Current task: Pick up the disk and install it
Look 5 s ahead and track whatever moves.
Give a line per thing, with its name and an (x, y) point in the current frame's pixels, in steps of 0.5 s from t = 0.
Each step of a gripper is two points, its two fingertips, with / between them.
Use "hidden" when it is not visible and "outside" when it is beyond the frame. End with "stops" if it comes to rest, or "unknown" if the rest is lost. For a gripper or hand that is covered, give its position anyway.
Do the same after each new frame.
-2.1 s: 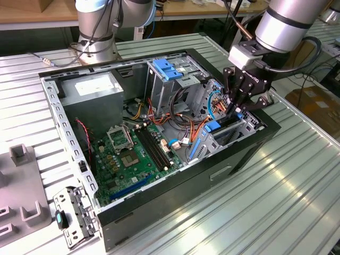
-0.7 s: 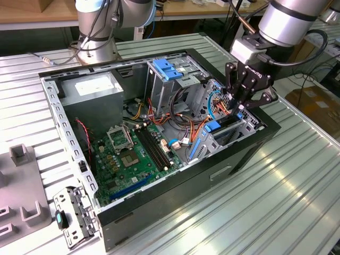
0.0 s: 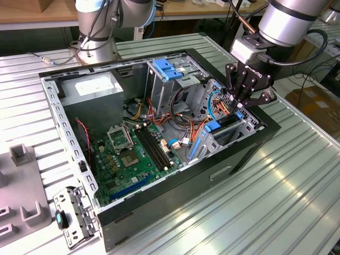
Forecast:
gripper: (233, 109)/(233, 110) (233, 109)/(233, 110) (233, 109)/(233, 109) (232, 110)/(233, 110) (231, 110)/(231, 110) (234, 105)/(234, 105) (235, 104)/(235, 104) (236, 99)/(236, 99) (230, 91)/(230, 91) (224, 86)/(224, 86) (224, 86)/(224, 86)

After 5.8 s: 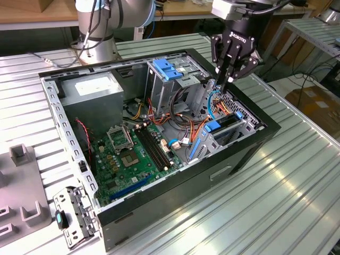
gripper: (220, 85)/(224, 87) (220, 87)/(226, 91) (222, 89)/(224, 90) (225, 91)/(225, 91) (225, 93)/(228, 94) (225, 96)/(228, 97) (224, 97)/(227, 98) (223, 97)/(225, 98) (220, 98)/(222, 99) stops

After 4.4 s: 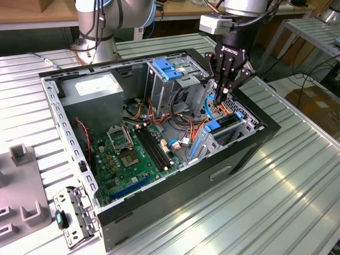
gripper: (219, 98)/(221, 100) (219, 98)/(221, 100) (219, 99)/(221, 100) (219, 101)/(221, 103) (222, 105)/(224, 106) (224, 106)/(226, 108) stops

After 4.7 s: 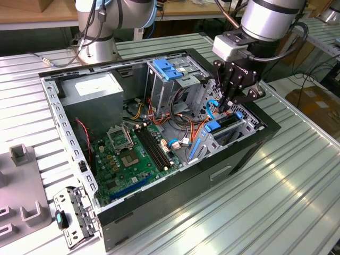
gripper: (223, 107)/(225, 108) (224, 109)/(226, 110) (225, 110)/(227, 112) (226, 112)/(228, 114) (227, 113)/(228, 114) (226, 113)/(228, 115) (226, 114)/(228, 115) (226, 115)/(227, 117) (226, 115)/(227, 117) (225, 113)/(229, 117) (227, 110)/(231, 114)

